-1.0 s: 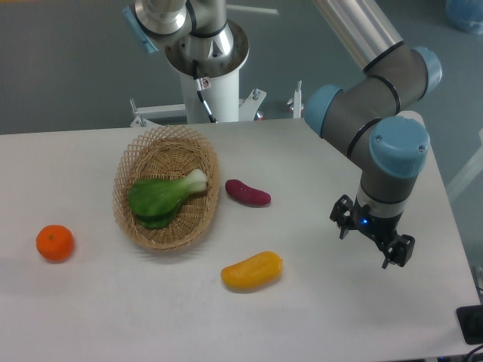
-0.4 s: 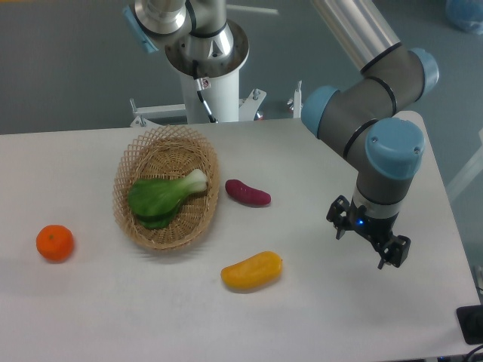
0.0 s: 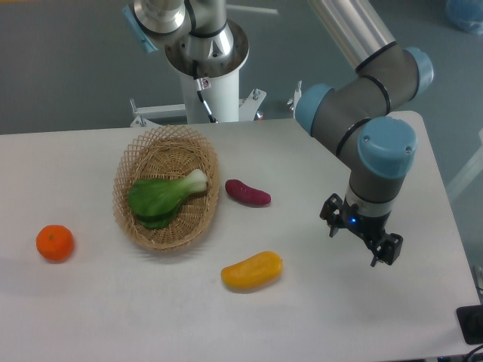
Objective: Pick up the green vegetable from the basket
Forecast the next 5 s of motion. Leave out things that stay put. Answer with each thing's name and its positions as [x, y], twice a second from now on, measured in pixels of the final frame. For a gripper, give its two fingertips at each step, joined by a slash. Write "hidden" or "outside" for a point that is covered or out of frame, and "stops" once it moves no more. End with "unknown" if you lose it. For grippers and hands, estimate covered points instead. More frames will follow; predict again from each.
green bok choy: [163, 198] [163, 198] [163, 198] [163, 198] [163, 198] [163, 198] [163, 198] [162, 199] [163, 202] [194, 212] [257, 232]
gripper: [375, 263]/[337, 236] [341, 243]/[302, 220] [297, 223]/[260, 203] [232, 214]/[202, 191] [198, 207]/[174, 180] [187, 201]/[165, 174] [188, 200]/[167, 173] [182, 196]/[172, 183] [181, 199]/[174, 189] [202, 210]/[193, 201] [285, 220]/[272, 210]

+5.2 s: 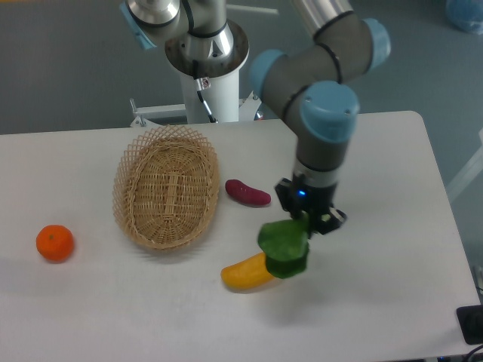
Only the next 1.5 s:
green bok choy: [288, 244] [334, 260] [348, 262] [362, 264]
gripper: [311, 234]/[297, 225] [358, 251]/[342, 241] [381, 256]/[365, 244] [389, 258]/[373, 246]

